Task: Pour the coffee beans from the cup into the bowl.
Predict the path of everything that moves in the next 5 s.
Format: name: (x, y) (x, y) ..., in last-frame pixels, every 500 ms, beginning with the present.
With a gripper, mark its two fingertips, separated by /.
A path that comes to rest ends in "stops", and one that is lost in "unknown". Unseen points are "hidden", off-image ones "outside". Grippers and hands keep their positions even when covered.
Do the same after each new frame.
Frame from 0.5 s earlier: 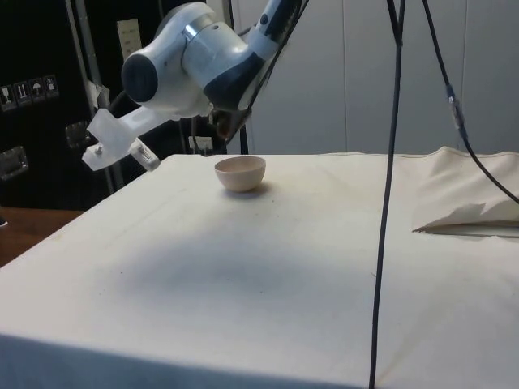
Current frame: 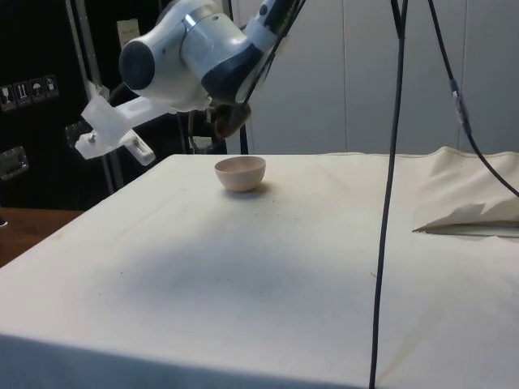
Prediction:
brown cup: (231, 120) (229, 127) (227, 134) (225, 142) (221, 152) (217, 162) (215, 173) (213, 183) (210, 192) (208, 200) (204, 206)
robot gripper: (233, 113)/(240, 108) (231, 119)/(239, 114) (230, 125)/(238, 121) (229, 133)/(236, 129) (227, 143)/(234, 139) (225, 152)/(232, 148) (224, 164)/(231, 160) (224, 174)/(231, 170) (223, 183)/(230, 179) (221, 192)/(228, 188) (219, 199)/(225, 194)

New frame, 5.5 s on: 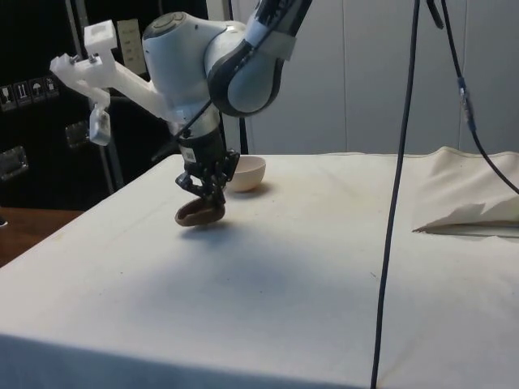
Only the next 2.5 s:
brown cup: (200, 211) (201, 220) (211, 218) stops
robot gripper: (217, 206)/(223, 202) (217, 216)/(224, 211) (198, 215)/(237, 200) (198, 205)/(238, 184) (199, 184)/(240, 163) (206, 160)/(247, 141)

